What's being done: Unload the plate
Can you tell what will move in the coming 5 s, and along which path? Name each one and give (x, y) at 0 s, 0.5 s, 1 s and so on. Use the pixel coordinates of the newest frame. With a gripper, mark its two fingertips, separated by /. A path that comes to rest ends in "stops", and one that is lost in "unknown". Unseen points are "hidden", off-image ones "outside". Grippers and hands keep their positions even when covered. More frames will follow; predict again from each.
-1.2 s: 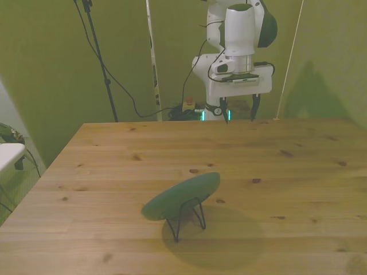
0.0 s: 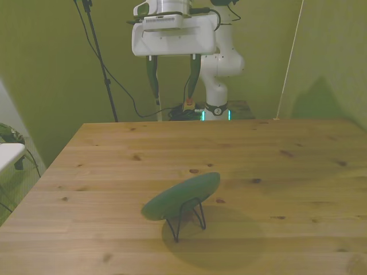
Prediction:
green plate: (181, 196) (181, 196) (181, 196) (181, 196) (181, 196) (181, 196) (181, 196) (181, 196) (182, 196) (180, 196) (194, 174)
gripper: (152, 98)/(181, 100) (142, 109)/(175, 110) (172, 151)/(211, 152) (191, 160)/(231, 161) (188, 161)/(224, 162) (190, 177)/(227, 178) (197, 178)/(236, 178) (203, 178)/(233, 178) (206, 177)/(226, 177) (215, 175)/(217, 175) (224, 153)/(224, 153)

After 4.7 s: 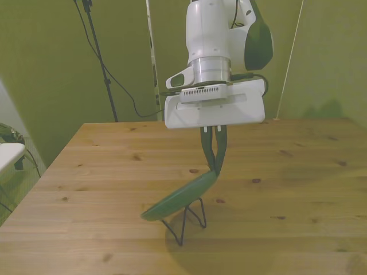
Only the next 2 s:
green plate: (179, 196) (203, 160) (223, 152) (214, 168) (211, 174)
gripper: (216, 172)/(216, 172) (239, 127)/(239, 127) (260, 120)/(260, 120) (242, 158)/(242, 158) (243, 166)/(243, 166)

